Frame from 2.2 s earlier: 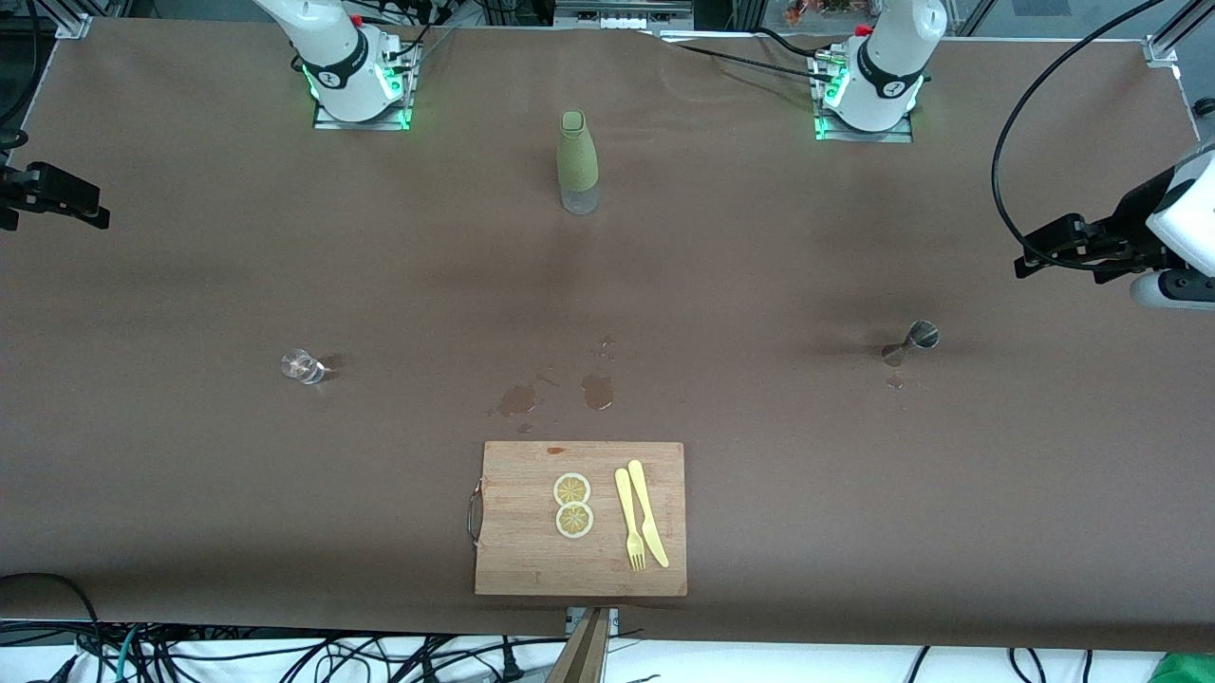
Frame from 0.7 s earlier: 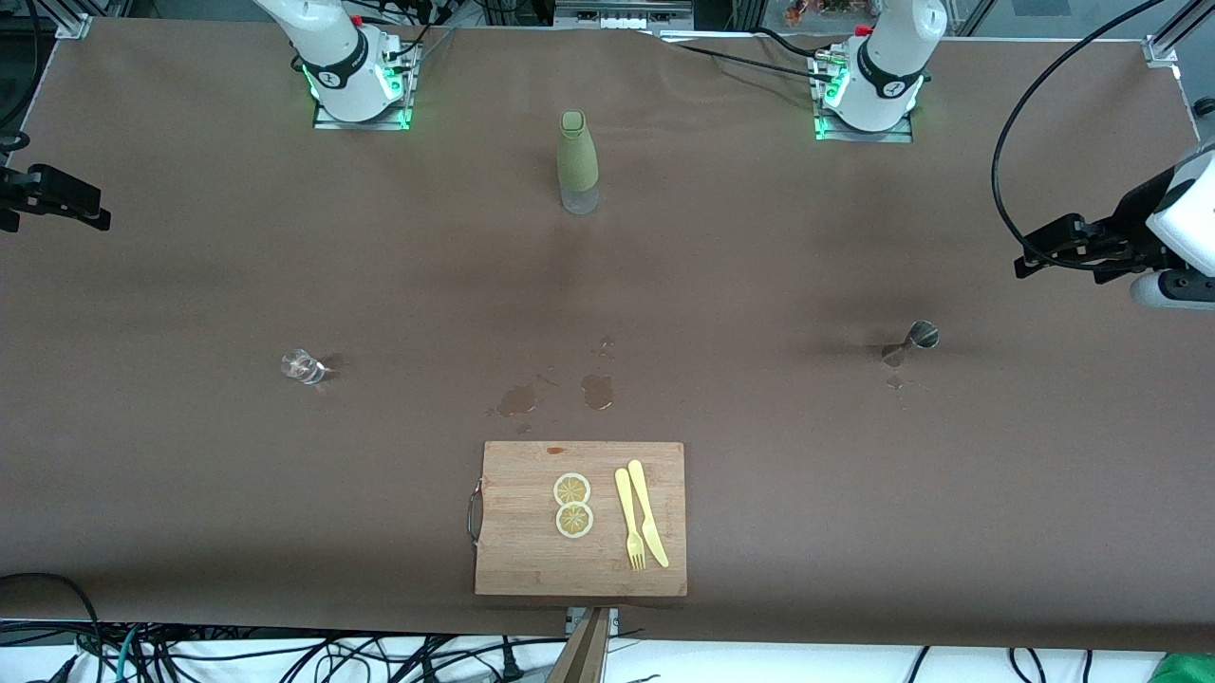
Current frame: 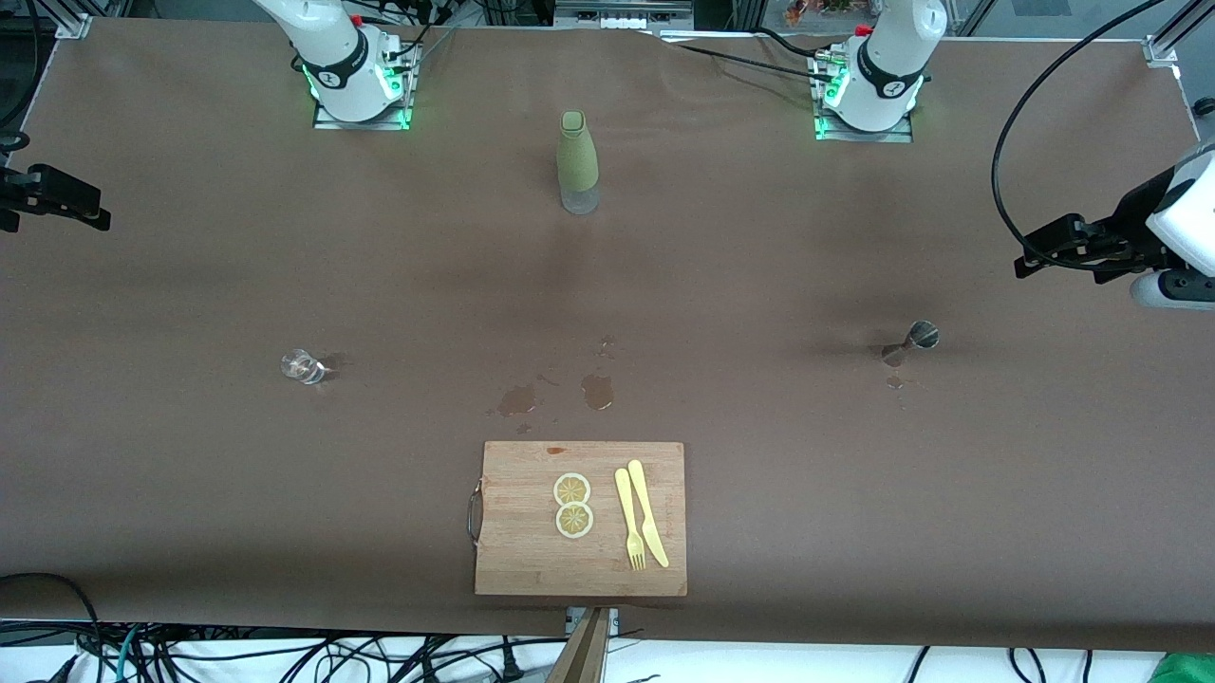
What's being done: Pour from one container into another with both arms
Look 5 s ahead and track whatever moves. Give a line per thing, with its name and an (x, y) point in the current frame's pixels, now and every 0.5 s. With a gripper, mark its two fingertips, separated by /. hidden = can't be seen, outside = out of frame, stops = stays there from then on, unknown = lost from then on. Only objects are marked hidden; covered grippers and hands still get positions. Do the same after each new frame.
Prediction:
robot's left gripper: (1019, 270)/(1092, 274) (1019, 270)/(1092, 274) (1019, 270)/(1091, 274) (1012, 269)/(1086, 274) (1013, 269)/(1087, 274) (1012, 269)/(1086, 274) (1020, 270)/(1096, 274) (1009, 271)/(1083, 275) (1006, 280)/(1077, 282) (1000, 307)/(1065, 308) (1011, 316)/(1067, 336)
robot's right gripper: (18, 224)/(102, 222) (17, 224)/(102, 222) (17, 224)/(102, 222) (16, 224)/(101, 222) (22, 228)/(106, 227) (66, 262)/(141, 261) (92, 311)/(160, 294) (109, 350)/(168, 320) (147, 377)/(199, 339) (230, 384)/(253, 329) (249, 384)/(262, 330)

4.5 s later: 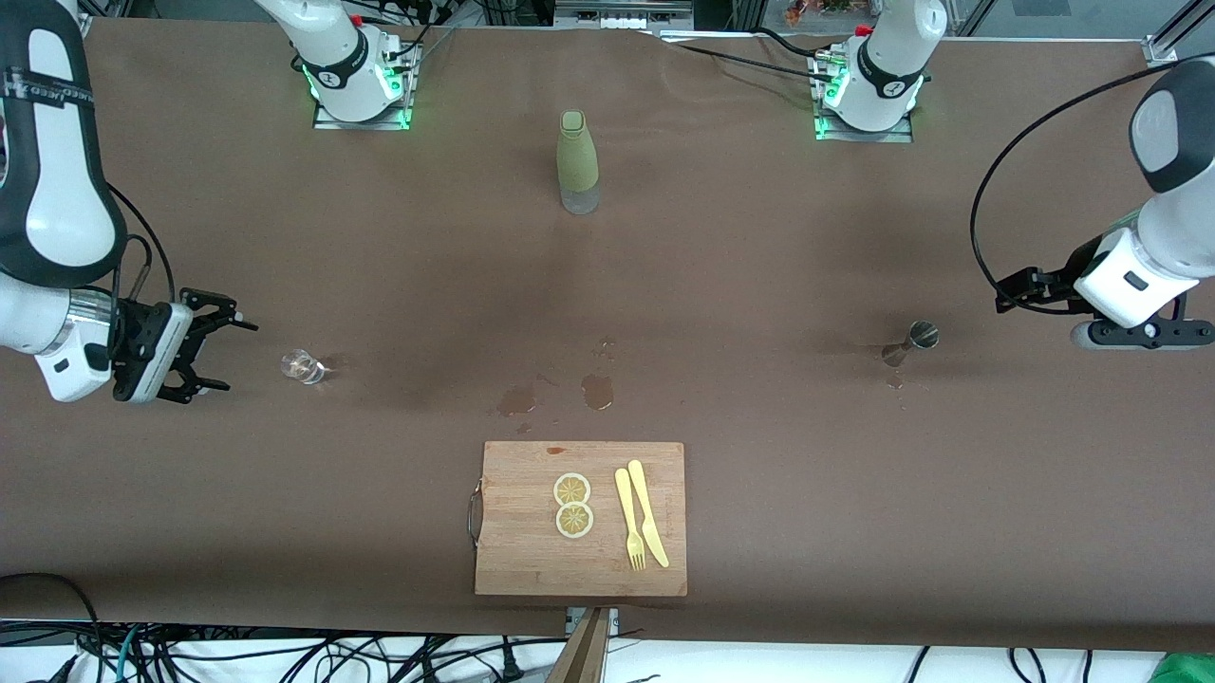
metal jigger: (909, 343) (909, 343) (909, 343) (909, 343) (909, 343) (909, 343) (909, 343) (909, 343) (910, 344) (914, 350) (908, 368)
robot's left gripper: (1000, 306)/(1066, 307) (1010, 316)/(1068, 335) (1001, 326)/(1033, 366) (962, 336)/(976, 385) (935, 319)/(939, 369) (920, 322)/(925, 369) (912, 325)/(918, 371) (901, 329)/(906, 369) (897, 340)/(899, 359) (902, 349)/(904, 360) (912, 365)/(913, 377)
robot's right gripper: (227, 384)/(252, 330) (248, 384)/(261, 330) (283, 385)/(293, 335) (284, 377)/(293, 328) (295, 375)/(303, 327) (297, 383)/(306, 335) (304, 386)/(314, 339) (313, 386)/(321, 338) (322, 386)/(329, 346) stops

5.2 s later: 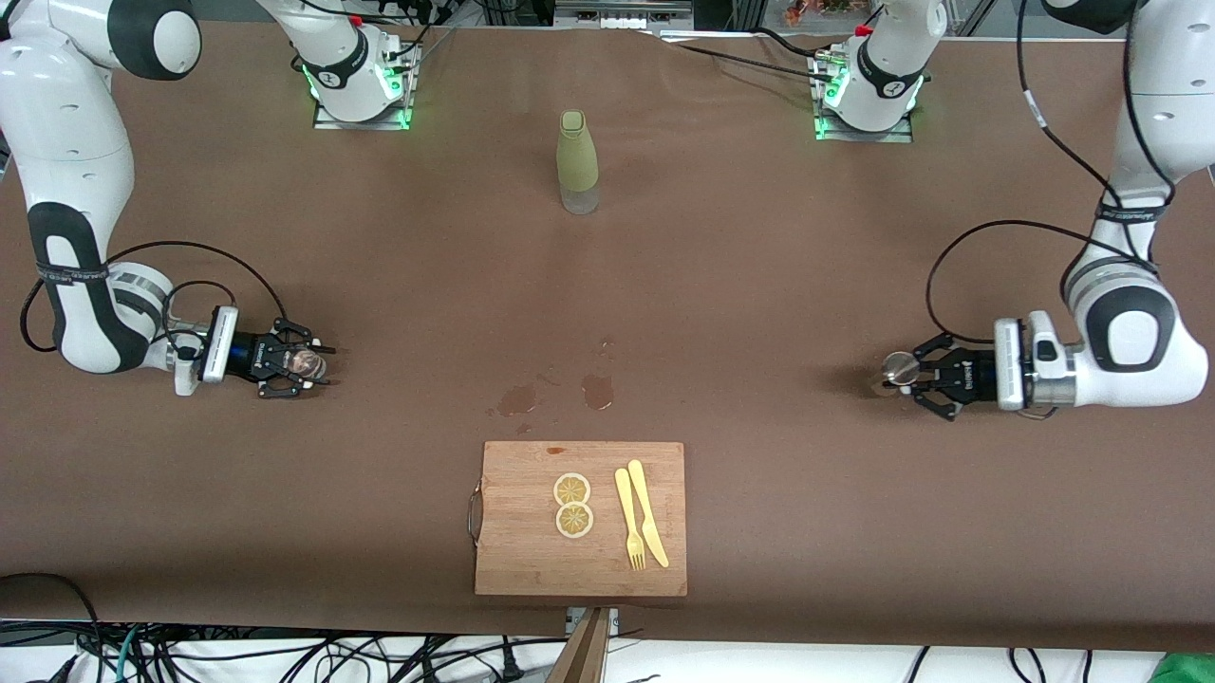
small clear glass: (308, 366) (313, 366) (313, 366) (340, 385) (379, 402) (421, 411) (445, 413) (462, 411) (480, 409) stops
metal jigger: (892, 374) (787, 386) (700, 385) (648, 377) (595, 375) (553, 380) (537, 385) (531, 392) (526, 400) stops
robot's left gripper: (885, 372)/(885, 384) (784, 381)/(785, 394) (704, 381)/(705, 393) (653, 369)/(654, 381) (599, 373)/(599, 386) (562, 377)/(563, 389) (537, 380)/(540, 392) (535, 390)/(538, 401) (532, 395)/(536, 407) stops
robot's right gripper: (329, 381)/(334, 352) (338, 380)/(343, 359) (343, 375)/(345, 366) (363, 393)/(365, 383) (414, 413)/(416, 402) (459, 421)/(460, 409) (488, 425)/(490, 413) (502, 426)/(504, 414) (511, 420)/(513, 409) stops

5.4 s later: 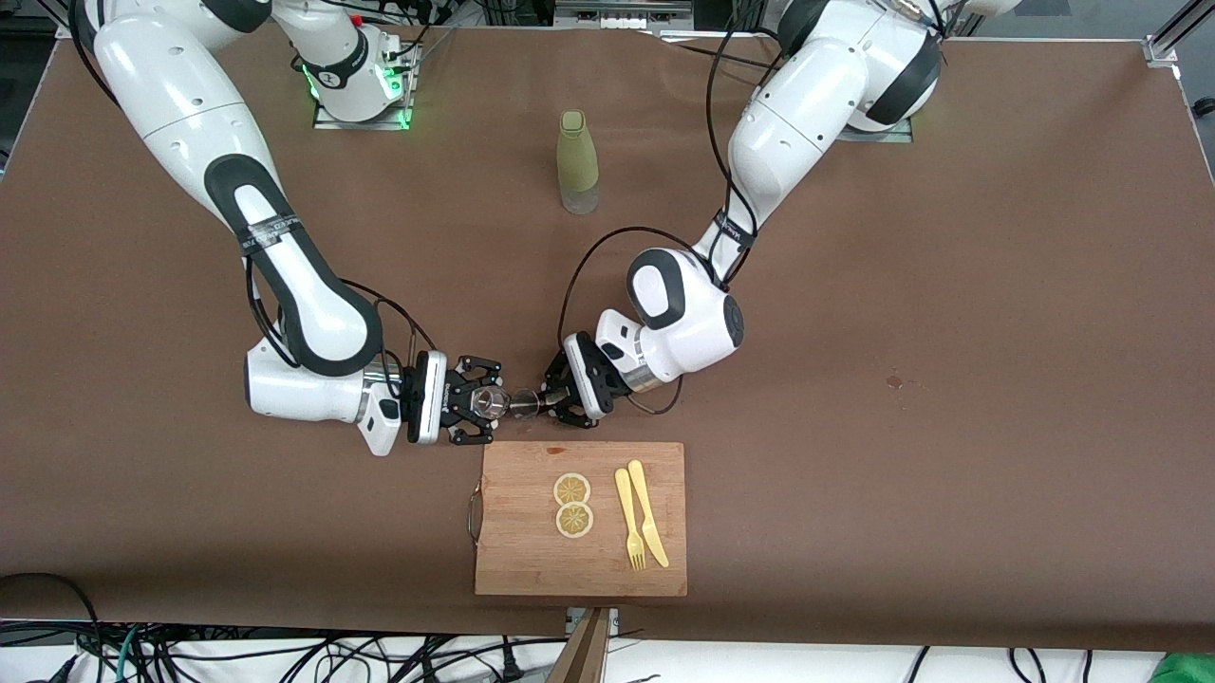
small clear glass: (490, 402) (491, 401) (493, 400) (494, 400) (497, 400) (499, 400) (499, 401) (495, 402) (492, 404) (467, 408) (430, 406)
metal jigger: (524, 404) (524, 404) (524, 404) (524, 404) (524, 404) (524, 404) (524, 404) (525, 406) (526, 408) (540, 420) (592, 428)
robot's left gripper: (534, 400)/(538, 412) (534, 401)/(538, 412) (535, 401)/(538, 413) (534, 402)/(538, 413) (535, 402)/(539, 413) (535, 402)/(539, 414) (535, 402)/(539, 414) (536, 402)/(539, 414) (537, 405)/(540, 417) (545, 416)/(549, 428) (592, 421)/(593, 434)
robot's right gripper: (516, 409)/(517, 399) (517, 408)/(518, 398) (517, 408)/(518, 398) (516, 407)/(518, 398) (517, 405)/(518, 396) (516, 405)/(518, 396) (515, 405)/(517, 396) (514, 406)/(516, 397) (516, 410)/(517, 401) (498, 415)/(499, 406) (458, 411)/(458, 402)

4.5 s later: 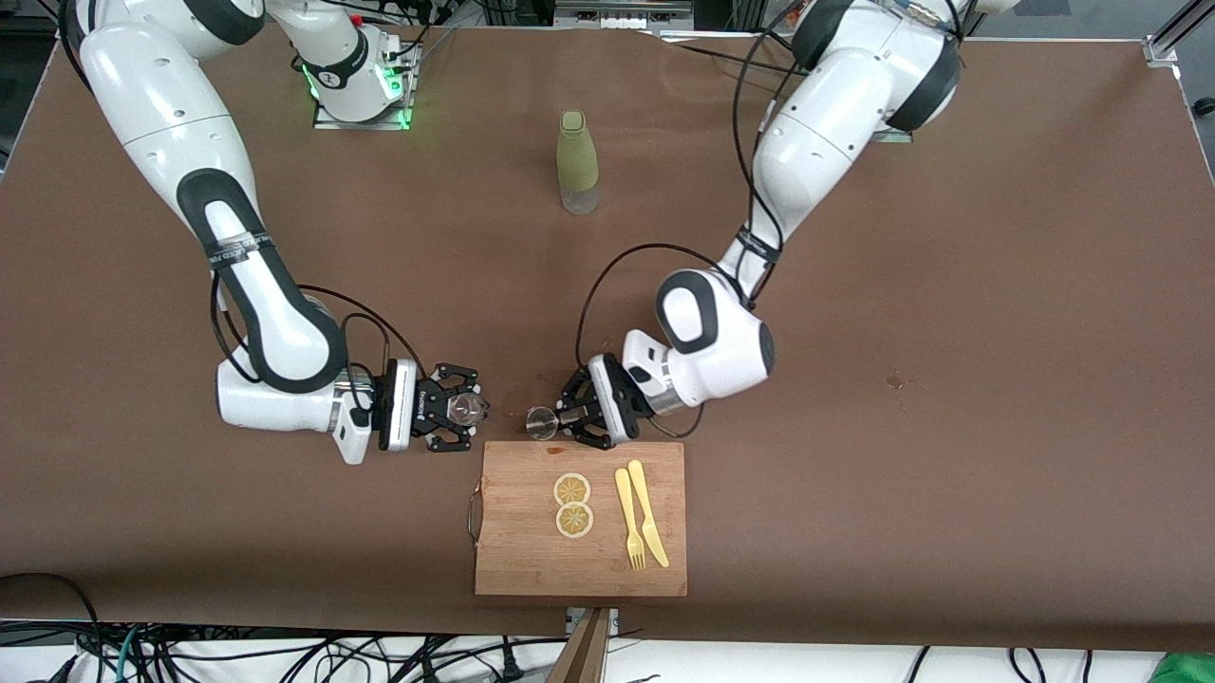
small clear glass: (465, 408) (424, 405) (358, 396) (337, 391) (323, 386) stops
metal jigger: (541, 421) (601, 426) (697, 397) (793, 376) (874, 357) (911, 345) (947, 334) stops
robot's left gripper: (548, 417)/(552, 429) (598, 418)/(598, 432) (688, 391)/(685, 404) (789, 366)/(784, 377) (873, 353)/(868, 363) (924, 338)/(920, 348) (939, 329)/(935, 339) (935, 329)/(931, 338) (936, 326)/(931, 339) (961, 325)/(948, 366) (1028, 360)/(1021, 404)
robot's right gripper: (495, 415)/(496, 406) (453, 410)/(453, 401) (387, 400)/(388, 392) (353, 398)/(355, 389) (352, 392)/(352, 383) (352, 388)/(354, 378) (354, 389)/(356, 376) (338, 403)/(344, 364) (292, 406)/(301, 357) (229, 417)/(242, 365) (169, 423)/(186, 368)

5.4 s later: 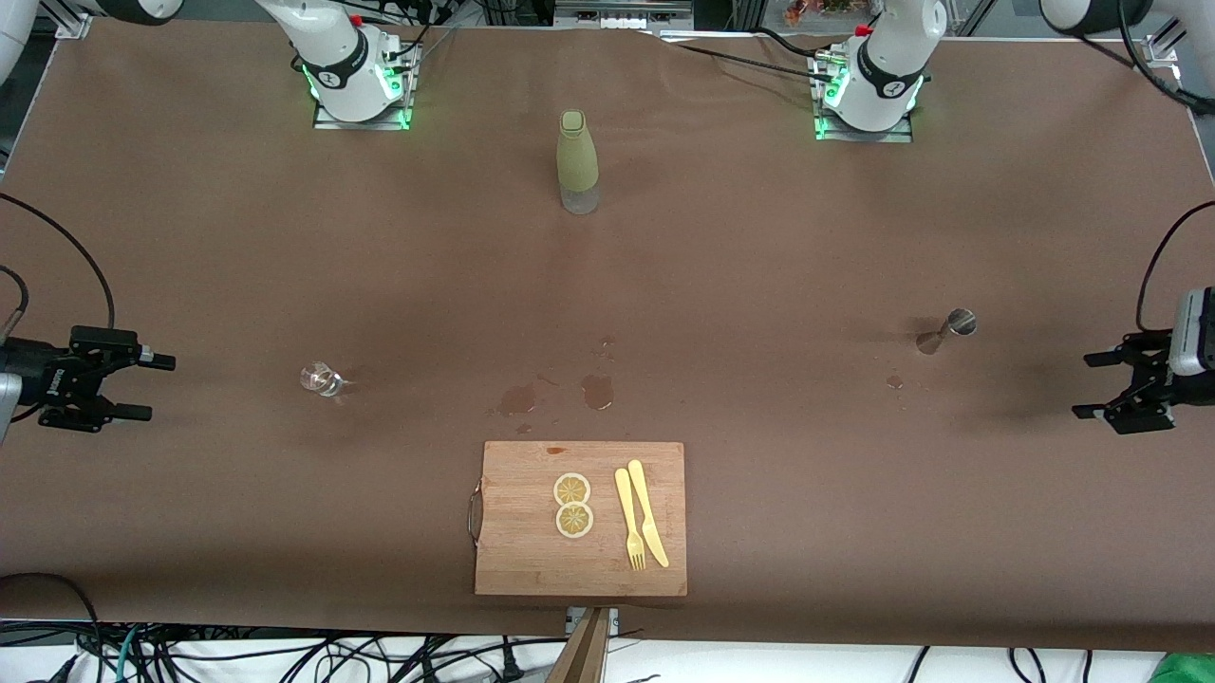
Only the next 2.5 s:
robot's left gripper: (1086, 364)/(1076, 412) (1108, 306)/(1119, 374) (1086, 266)/(1149, 318) (1021, 268)/(1092, 278) stops
robot's right gripper: (152, 412)/(175, 366) (120, 366)/(167, 338) (115, 304)/(177, 294) (69, 242)/(140, 234) (26, 225)/(109, 221) (34, 219)/(118, 217)

